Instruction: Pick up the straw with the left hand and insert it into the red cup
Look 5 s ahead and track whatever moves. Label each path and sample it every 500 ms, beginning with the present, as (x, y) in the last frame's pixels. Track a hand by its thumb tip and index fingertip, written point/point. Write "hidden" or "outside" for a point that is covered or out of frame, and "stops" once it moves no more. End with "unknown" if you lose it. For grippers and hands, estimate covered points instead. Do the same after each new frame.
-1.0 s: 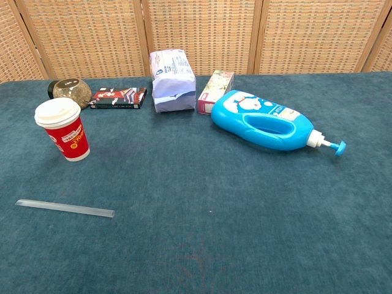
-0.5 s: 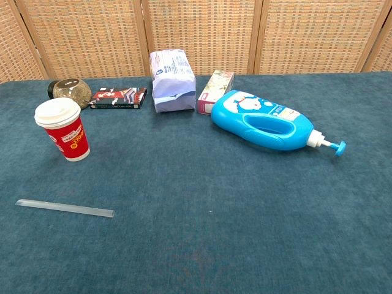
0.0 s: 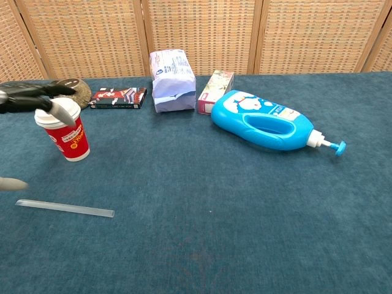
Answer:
clear plastic straw: (65, 208) (65, 208) (65, 208) (65, 208) (65, 208) (66, 204) (68, 192) (61, 134) (48, 64) (34, 45) (43, 56)
left robot hand: (28, 186)/(74, 126) (83, 205)/(105, 176) (92, 211)/(106, 195) (98, 213)/(109, 203) (102, 217)/(111, 208) (103, 219)/(109, 212) (107, 209)/(110, 203) (89, 129)/(91, 121) (46, 24)/(44, 17) (21, 2)/(20, 1) (35, 11)/(34, 6)

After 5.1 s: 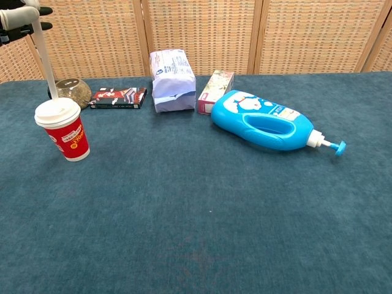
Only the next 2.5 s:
clear plastic straw: (45, 58) (46, 60) (49, 67) (54, 83) (61, 107) (61, 111)
left robot hand: (38, 13)/(37, 7) (40, 15)/(39, 10) (44, 26)/(43, 20) (50, 42)/(48, 37) (61, 71)/(60, 66) (65, 81)/(64, 43)

